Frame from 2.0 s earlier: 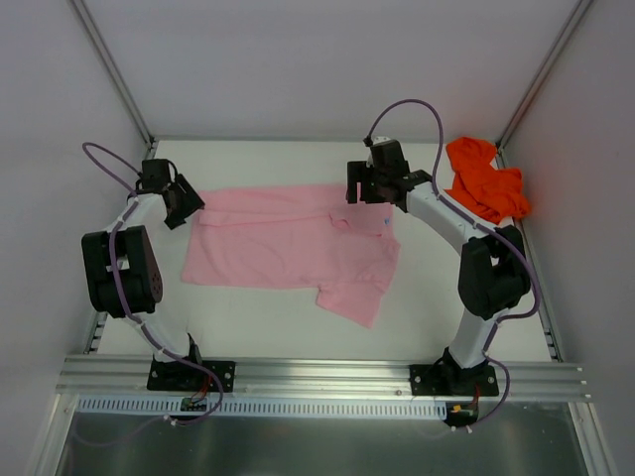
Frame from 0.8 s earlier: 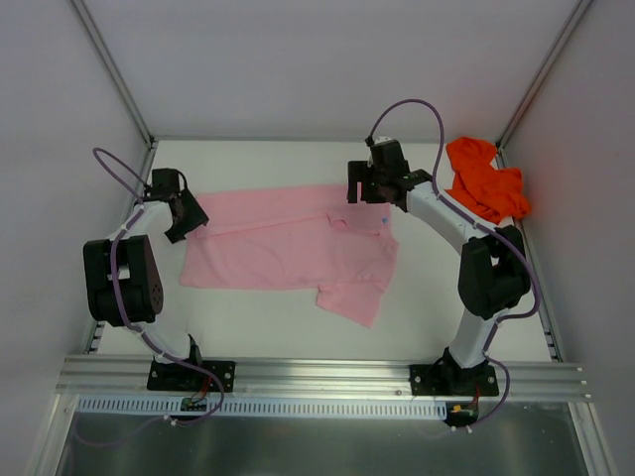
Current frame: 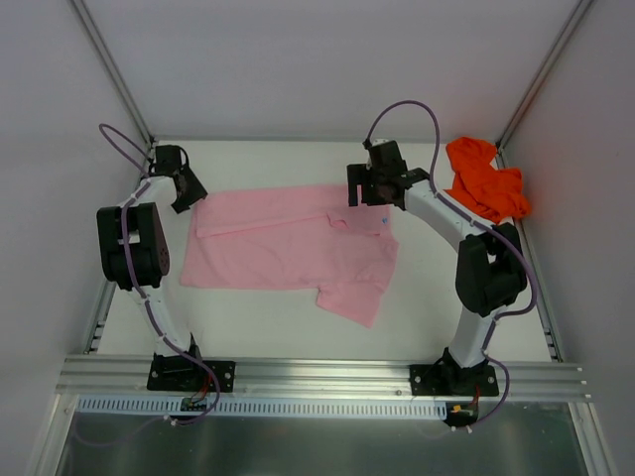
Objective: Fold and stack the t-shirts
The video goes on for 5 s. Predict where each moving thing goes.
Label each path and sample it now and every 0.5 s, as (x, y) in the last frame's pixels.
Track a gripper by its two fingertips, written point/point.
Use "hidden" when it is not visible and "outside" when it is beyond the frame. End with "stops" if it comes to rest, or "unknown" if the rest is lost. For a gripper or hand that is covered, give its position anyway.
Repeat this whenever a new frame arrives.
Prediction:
robot's left gripper: (189, 206)/(202, 197) (196, 191)/(198, 190) (190, 195)/(202, 188) (193, 198)/(198, 195) (195, 204)/(200, 201) (201, 198)/(201, 198) (195, 187)/(195, 186) (197, 170)/(198, 170) (196, 164)/(199, 163) (187, 189)/(205, 182) (195, 205)/(207, 200)

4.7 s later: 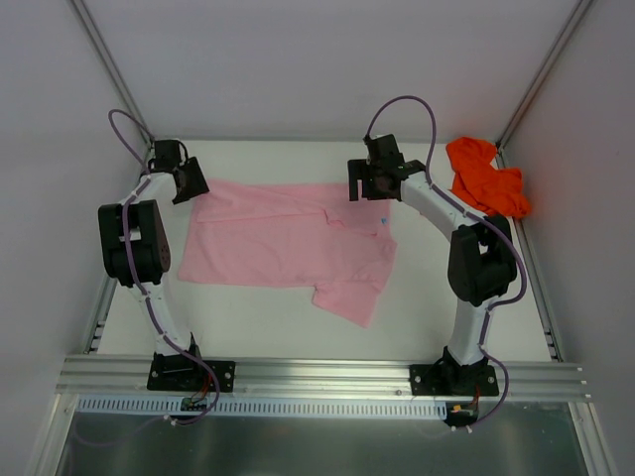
robot's left gripper: (189, 198)/(206, 191) (197, 206)/(207, 202) (202, 206)/(203, 206) (198, 197)/(199, 197) (198, 209)/(199, 209) (195, 210)/(199, 209) (198, 219)/(199, 219) (196, 228)/(198, 227) (184, 235)/(206, 227) (184, 223)/(202, 215) (190, 231)/(203, 224)
robot's right gripper: (353, 197)/(380, 195) (353, 197)/(380, 195) (353, 197)/(380, 195) (353, 196)/(380, 195) (352, 196)/(379, 195) (351, 197)/(378, 195) (351, 197)/(378, 195) (351, 199)/(378, 198) (352, 203)/(379, 201) (367, 218)/(394, 219) (365, 220)/(392, 224)

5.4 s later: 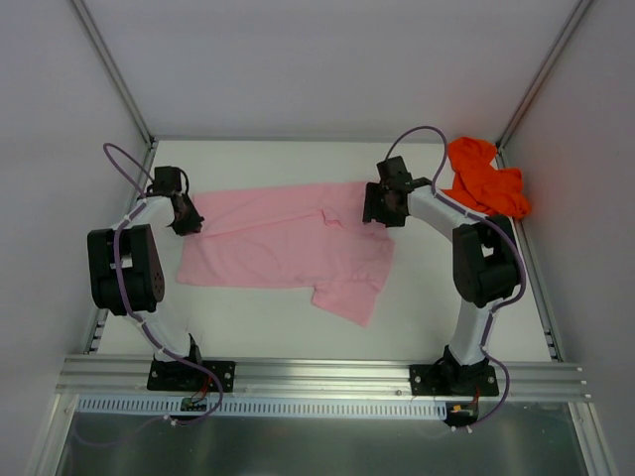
robot's left gripper: (197, 230)/(198, 229) (188, 226)/(190, 225) (178, 240)/(201, 226) (172, 275)/(199, 250) (176, 283)/(202, 257) (173, 283)/(199, 257) (175, 285)/(192, 264) (181, 300)/(197, 281) (179, 306)/(193, 291) (190, 298)/(191, 298) (184, 249)/(185, 248)
robot's right gripper: (366, 222)/(385, 225) (367, 217)/(389, 220) (377, 236)/(404, 241) (373, 292)/(402, 298) (363, 310)/(389, 316) (349, 309)/(361, 311) (376, 319)/(376, 319) (380, 313)/(380, 313) (382, 312)/(382, 312) (382, 310)/(382, 310) (386, 258)/(386, 258)

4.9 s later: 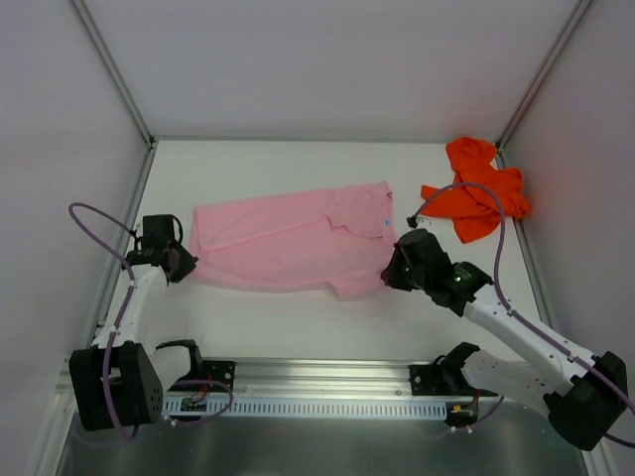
pink t-shirt: (298, 242) (296, 229) (295, 224) stops
robot's left gripper: (190, 268)/(190, 268) (184, 239)/(185, 238) (187, 223)/(187, 223) (189, 217)/(190, 217) (181, 222)/(197, 209) (173, 200)/(200, 180) (207, 223)/(235, 208) (210, 225)/(237, 209) stops
robot's right gripper: (383, 275)/(383, 275) (379, 225)/(379, 225) (365, 204)/(365, 204) (366, 191)/(366, 191) (352, 184)/(372, 187) (353, 170)/(375, 171) (347, 215)/(354, 216) (344, 211)/(349, 211) (338, 198)/(346, 198) (349, 203)/(361, 205) (348, 205)/(361, 208)

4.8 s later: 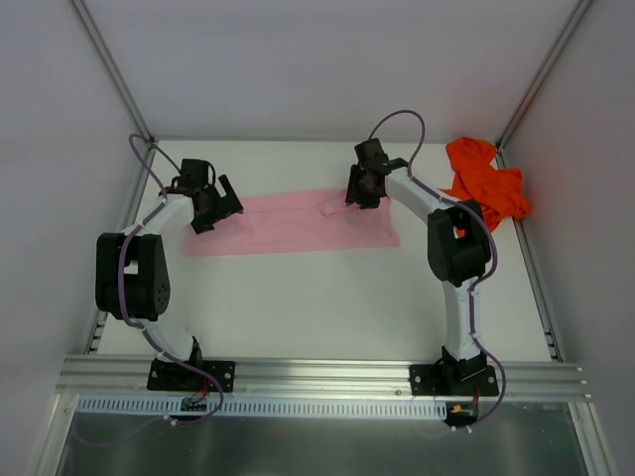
pink t-shirt: (294, 221) (294, 221) (294, 221) (293, 221) (292, 222) (294, 223) (295, 224) (294, 223) (290, 230) (291, 242) (292, 247)
robot's left gripper: (214, 226)/(241, 211) (225, 210)/(253, 205) (243, 192)/(259, 216) (241, 212)/(251, 238) (235, 215)/(246, 240) (238, 222)/(255, 242) (240, 214)/(257, 235) (240, 221)/(257, 241) (239, 241)/(265, 252) (262, 269)/(293, 273) (260, 269)/(293, 270)
robot's right gripper: (349, 204)/(361, 207) (343, 199)/(369, 204) (351, 196)/(381, 205) (354, 197)/(380, 214) (350, 200)/(373, 220) (350, 204)/(372, 223) (362, 198)/(385, 217) (359, 193)/(382, 211) (351, 182)/(374, 199) (340, 175)/(364, 190) (313, 172)/(338, 185)

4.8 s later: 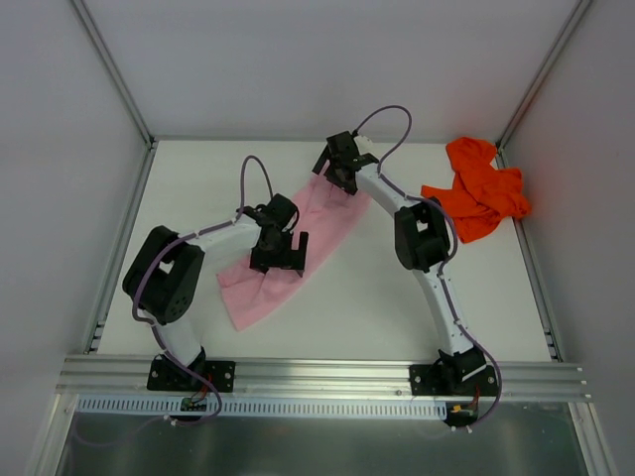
pink t-shirt: (292, 248) (292, 246) (292, 245) (291, 247) (305, 247) (318, 252) stops
robot's left gripper: (270, 273)/(302, 274) (246, 255)/(281, 259) (247, 267)/(279, 275) (249, 278)/(281, 281) (286, 284)/(318, 285) (303, 309)/(336, 301) (302, 317)/(337, 309) (260, 278)/(296, 270) (268, 249)/(303, 246) (247, 248)/(277, 238) (251, 244)/(280, 234)
robot's right gripper: (320, 173)/(344, 187) (314, 154)/(340, 164) (325, 178)/(354, 187) (315, 199)/(343, 207) (308, 191)/(335, 198) (309, 190)/(337, 195) (310, 191)/(338, 194) (329, 107)/(363, 107) (370, 239)/(401, 240) (368, 297)/(396, 301) (359, 302)/(384, 308)

